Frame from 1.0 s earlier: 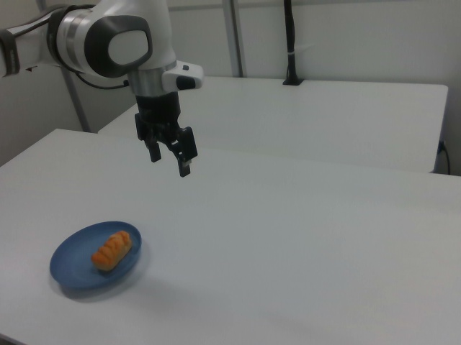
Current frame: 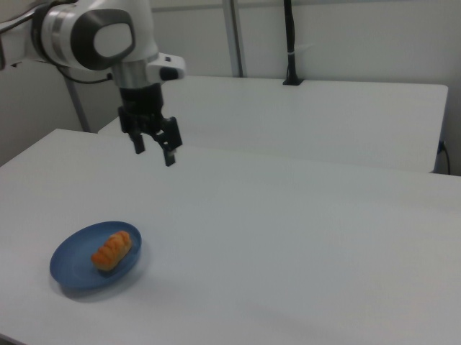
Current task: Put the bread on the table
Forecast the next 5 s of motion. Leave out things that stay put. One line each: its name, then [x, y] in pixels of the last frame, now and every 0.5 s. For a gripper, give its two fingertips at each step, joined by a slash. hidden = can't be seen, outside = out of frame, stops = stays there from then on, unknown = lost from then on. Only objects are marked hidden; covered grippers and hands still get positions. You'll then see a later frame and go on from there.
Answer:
golden bread roll: [112, 251] [112, 251] [112, 251] [112, 251] [112, 251] [109, 245] [106, 239] [104, 232] [101, 200] [132, 178] [173, 172]
gripper: [171, 164]/[143, 153] [128, 157]/[100, 149] [118, 177]/[90, 170] [132, 221]/[105, 215] [128, 240]/[103, 236] [125, 247]/[102, 244] [115, 251]/[109, 250] [109, 234]/[106, 233] [106, 204]/[103, 204] [128, 170]/[125, 169] [181, 164]/[177, 164]

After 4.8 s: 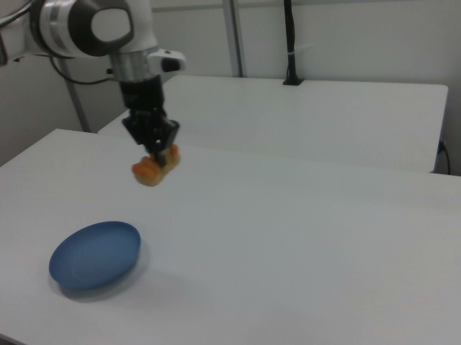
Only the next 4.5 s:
golden bread roll: [156, 165] [212, 190] [267, 215] [274, 257] [280, 294] [283, 296] [286, 298] stops
gripper: [162, 165]/[159, 164] [226, 171]/[222, 171] [272, 212]/[267, 212] [280, 267]/[276, 266] [288, 290]/[268, 285] [295, 295]/[259, 287] [294, 276]/[258, 267] [258, 214]/[225, 204] [208, 167]/[177, 159] [192, 151]/[160, 143]

